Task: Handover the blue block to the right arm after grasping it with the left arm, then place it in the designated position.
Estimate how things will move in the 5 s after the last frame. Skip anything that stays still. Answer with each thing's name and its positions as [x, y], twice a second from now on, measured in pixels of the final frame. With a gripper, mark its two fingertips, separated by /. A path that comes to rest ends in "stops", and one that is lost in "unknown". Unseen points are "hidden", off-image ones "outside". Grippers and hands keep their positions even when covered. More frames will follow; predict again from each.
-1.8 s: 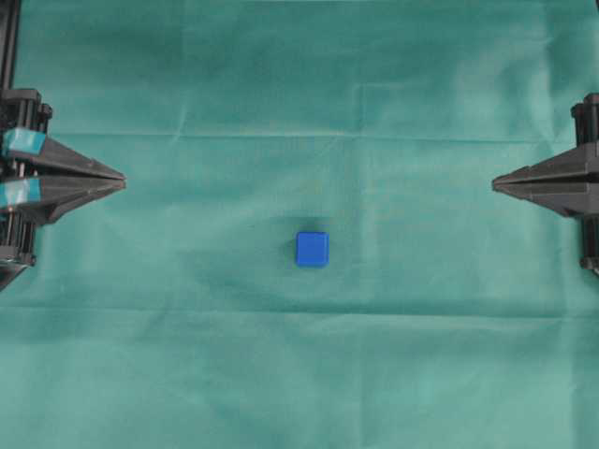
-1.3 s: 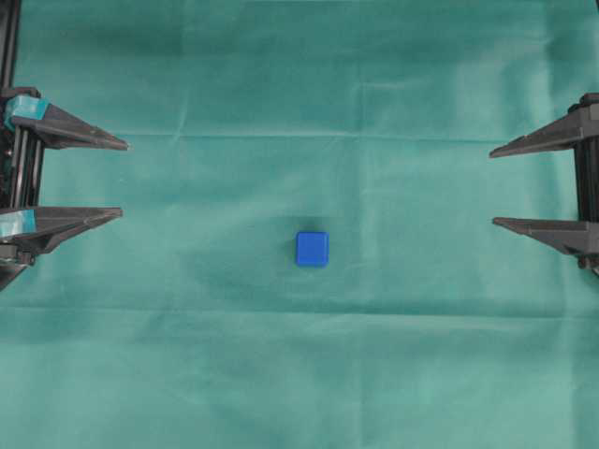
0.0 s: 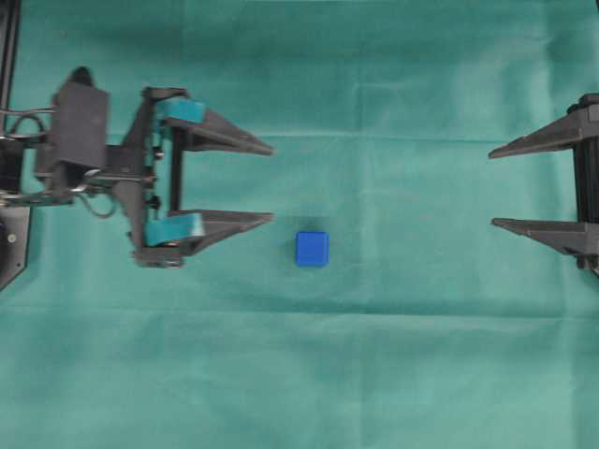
robot's left gripper: [280, 135]/[276, 224] [305, 138]/[302, 226] [321, 159]/[320, 240] [313, 172]/[312, 249] [316, 172]/[316, 249] [317, 171]/[316, 249] [319, 171]/[318, 248] [318, 179]/[317, 253] [320, 196]/[320, 262] [323, 207]/[323, 271] [318, 215]/[317, 275]

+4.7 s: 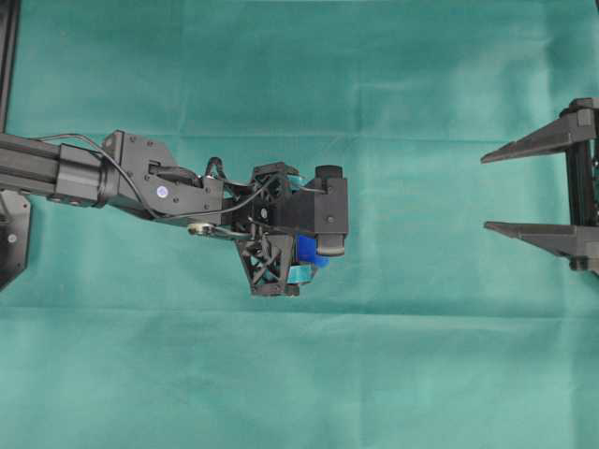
blue block: [312, 249] [312, 249] [312, 249] [312, 249] [320, 247] [324, 231] [327, 210] [327, 210] [327, 210] [324, 207] [309, 200]
robot's left gripper: [321, 211]/[320, 273] [318, 215]/[318, 275] [318, 233]/[317, 261] [319, 234]/[318, 262] [329, 231]/[328, 262] [338, 215]/[336, 251] [338, 192]/[336, 233] [338, 192]/[335, 233] [338, 192]/[335, 233] [336, 190]/[334, 231] [321, 180]/[318, 223]

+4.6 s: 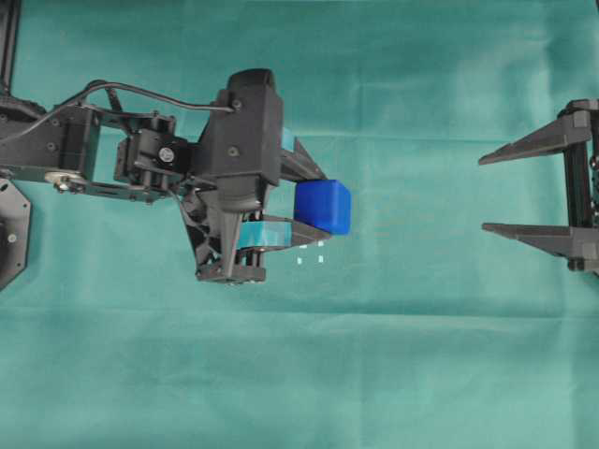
blue block: [323, 207] [303, 197] stops
robot's left gripper: [334, 188]/[331, 230] [314, 177]/[311, 220] stops
robot's right gripper: [498, 231]/[491, 149] [498, 232]/[491, 149] [499, 232]/[492, 149] [498, 230]/[497, 140] [491, 213]/[503, 154] [484, 211]/[495, 162] [485, 210]/[497, 163] [485, 212]/[498, 164] [478, 215]/[491, 168] [433, 221]/[436, 178] [357, 221]/[343, 181]

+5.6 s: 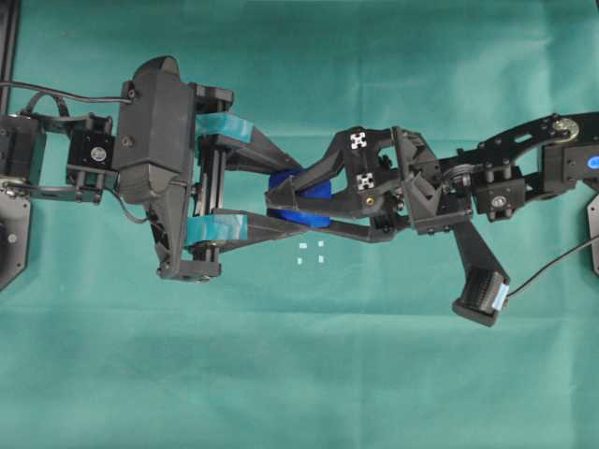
blue block: [299, 198] [299, 198] [300, 202] [300, 206] [302, 207] [309, 206] [313, 208] [313, 214] [314, 217] [314, 210] [314, 205]
robot's left gripper: [311, 178]/[308, 221] [310, 178]/[308, 221] [309, 181]/[306, 224] [310, 173]/[306, 232] [304, 150]/[299, 240] [290, 149]/[284, 240] [237, 144]/[228, 236] stops
robot's right gripper: [300, 218]/[276, 181] [300, 197]/[282, 172] [300, 203]/[283, 179] [300, 204]/[283, 179] [301, 206]/[283, 182] [304, 204]/[286, 179] [315, 203]/[299, 178] [315, 209]/[299, 171] [313, 235]/[304, 179] [312, 231]/[308, 175] [312, 231]/[308, 175]

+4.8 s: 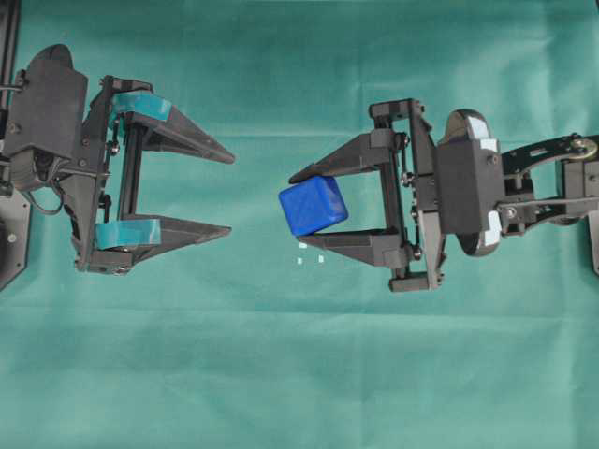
blue block: [314, 205] [314, 205] [314, 205] [323, 193] [341, 186] [349, 192] [344, 204] [326, 232] [317, 251] [311, 257] [310, 255]
robot's right gripper: [312, 231]/[308, 176] [312, 231]/[308, 175] [312, 231]/[308, 175] [318, 218]/[319, 165] [342, 210]/[350, 162] [346, 214]/[355, 167] [342, 225]/[350, 181] [326, 251]/[331, 211] [320, 266]/[325, 229] [312, 272]/[317, 235] [313, 269]/[318, 232]

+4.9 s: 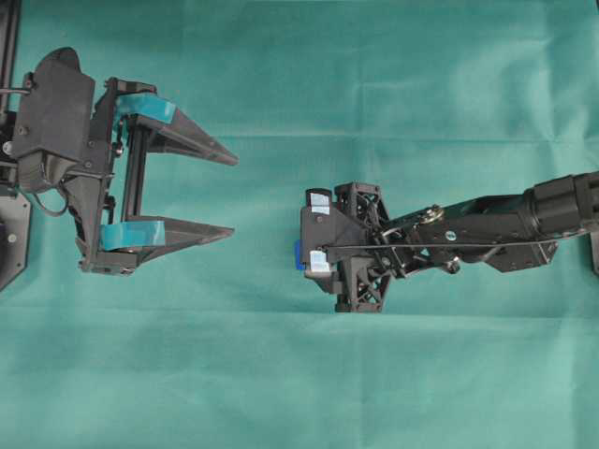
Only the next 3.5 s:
robot's right gripper: [313, 268]/[318, 232] [309, 278]/[317, 221] [309, 275]/[317, 217] [320, 238]/[334, 171] [333, 228]/[349, 156] [361, 227]/[373, 151] [407, 214]/[417, 132] [427, 211]/[434, 126]

